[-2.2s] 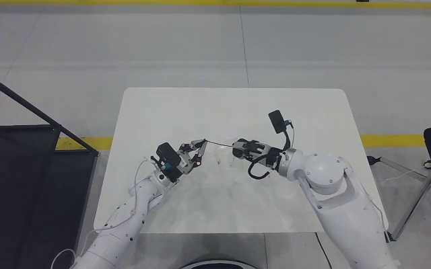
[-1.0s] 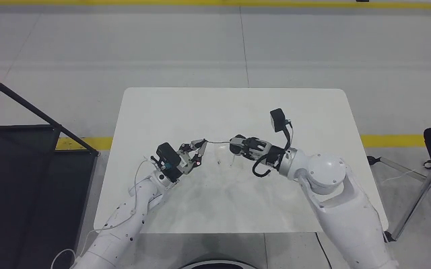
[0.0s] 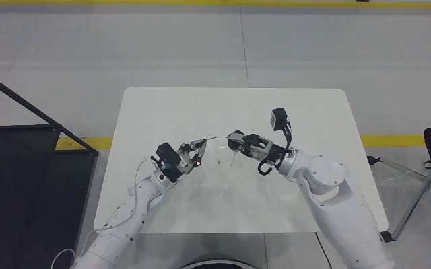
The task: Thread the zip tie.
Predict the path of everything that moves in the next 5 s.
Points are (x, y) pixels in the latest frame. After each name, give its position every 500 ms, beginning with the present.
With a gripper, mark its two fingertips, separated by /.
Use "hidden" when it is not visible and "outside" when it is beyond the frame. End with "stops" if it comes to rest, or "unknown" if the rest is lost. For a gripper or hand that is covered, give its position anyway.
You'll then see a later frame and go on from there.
robot's right gripper: (229, 135)/(229, 136) (225, 138)/(225, 138) (224, 142)/(224, 142) (222, 143)/(223, 143) (225, 137)/(225, 137) (226, 137)/(226, 137) (228, 135)/(228, 135) (224, 139)/(224, 140) (222, 142)/(223, 143) (223, 140)/(223, 140) (219, 131)/(231, 149)

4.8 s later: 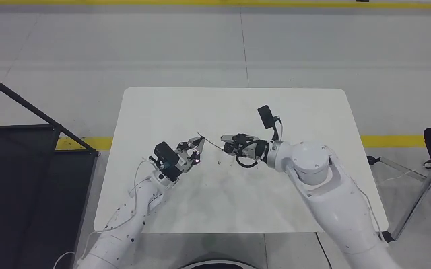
robot's left gripper: (203, 136)/(204, 137) (203, 136)/(203, 136) (204, 136)/(204, 136) (204, 136)/(204, 136) (205, 137)/(206, 137) (206, 138)/(206, 138) (205, 137)/(205, 138) (207, 140)/(207, 140) (208, 142)/(209, 142) stops
robot's right gripper: (221, 136)/(227, 144) (217, 129)/(229, 151) (212, 138)/(219, 148) (212, 141)/(216, 146) (214, 143)/(214, 143) (214, 144)/(214, 145) (213, 145)/(213, 145) (213, 142)/(214, 143) stops

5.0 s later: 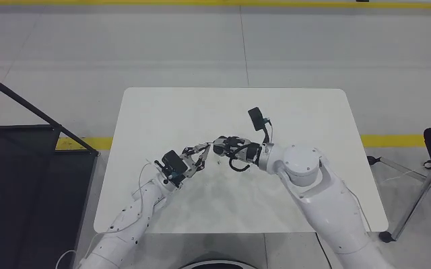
black zip tie: (215, 143) (208, 142) (199, 133) (201, 130) (203, 127) (204, 125) (204, 124) (204, 124) (204, 123) (204, 123) (202, 120)
black zip tie: (207, 149) (205, 148) (199, 140) (203, 139) (207, 138) (211, 137) (213, 137) stops
robot's left gripper: (210, 143)/(210, 144) (208, 142)/(208, 142) (201, 133)/(201, 133) (204, 132)/(205, 132) (207, 130)/(207, 130) (209, 125)/(209, 125) (212, 126)/(212, 127) (212, 126)/(212, 126) (212, 126)/(212, 126) (211, 125)/(211, 125) (208, 125)/(221, 136)
robot's right gripper: (214, 142)/(214, 142) (213, 140)/(214, 142) (225, 124)/(236, 148) (232, 128)/(234, 147) (239, 140)/(236, 150) (236, 148)/(227, 151) (222, 144)/(219, 145) (218, 144)/(217, 144) (219, 142)/(218, 143) stops

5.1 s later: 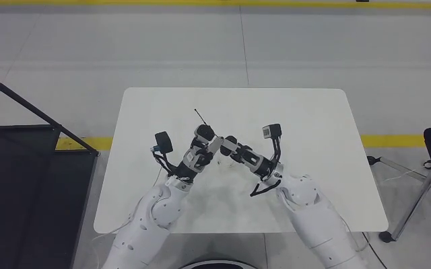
black zip tie: (202, 119) (212, 115) (217, 114) (215, 117) (213, 119) (211, 123) (217, 131) (225, 142) (227, 146) (230, 143) (232, 140)
black zip tie: (215, 134) (224, 130) (229, 128) (227, 131) (225, 133) (224, 135) (231, 135) (242, 136) (247, 138) (244, 140) (241, 142)
robot's left gripper: (206, 126)/(222, 140) (199, 130)/(213, 147) (181, 123)/(199, 139) (194, 125)/(214, 143) (210, 128)/(223, 139) (211, 126)/(219, 133) (217, 135)/(217, 135) (219, 146)/(219, 146) (219, 151)/(219, 151) (195, 134)/(215, 158) (163, 126)/(182, 148)
robot's right gripper: (222, 141)/(222, 141) (233, 136)/(232, 136) (239, 136)/(239, 136) (241, 136)/(241, 136) (236, 141)/(236, 141) (232, 142)/(232, 142) (244, 134)/(244, 134) (254, 131)/(254, 131) (258, 131)/(258, 131) (253, 135)/(253, 135) (250, 150)/(250, 149)

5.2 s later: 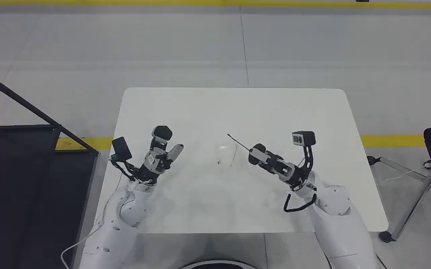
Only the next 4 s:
black zip tie: (233, 139) (230, 145) (232, 145) (238, 145) (239, 143) (232, 147) (232, 146) stops
black zip tie: (240, 143) (233, 149) (230, 154) (233, 157) (231, 159) stops
robot's right gripper: (250, 149)/(250, 149) (242, 155)/(242, 155) (234, 161)/(234, 161) (235, 163)/(235, 162) (229, 165)/(230, 165) (225, 167)/(225, 167) (222, 170)/(228, 165) (216, 176)/(237, 159) (225, 164)/(260, 144)

